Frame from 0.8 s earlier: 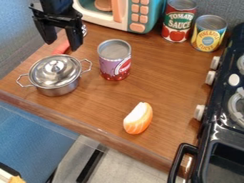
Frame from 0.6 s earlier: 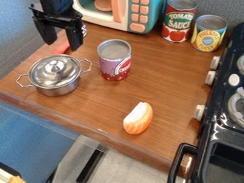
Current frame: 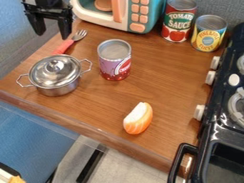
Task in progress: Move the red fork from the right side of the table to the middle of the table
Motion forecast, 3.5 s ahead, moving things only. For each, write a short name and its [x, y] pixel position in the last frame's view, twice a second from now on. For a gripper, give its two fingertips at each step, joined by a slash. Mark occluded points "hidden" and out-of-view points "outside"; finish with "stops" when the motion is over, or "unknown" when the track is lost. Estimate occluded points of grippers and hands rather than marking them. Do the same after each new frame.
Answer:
red-handled fork: [68, 43] [68, 43] [68, 42] [68, 41] [85, 36] [111, 36] [136, 59] [130, 85]
black robot gripper: [41, 34]/[65, 39] [41, 42]/[64, 46] [48, 43]/[65, 47] [55, 45]/[67, 48] [72, 41]/[83, 45] [95, 42]/[107, 47] [118, 66]/[129, 72] [114, 89]/[124, 97]

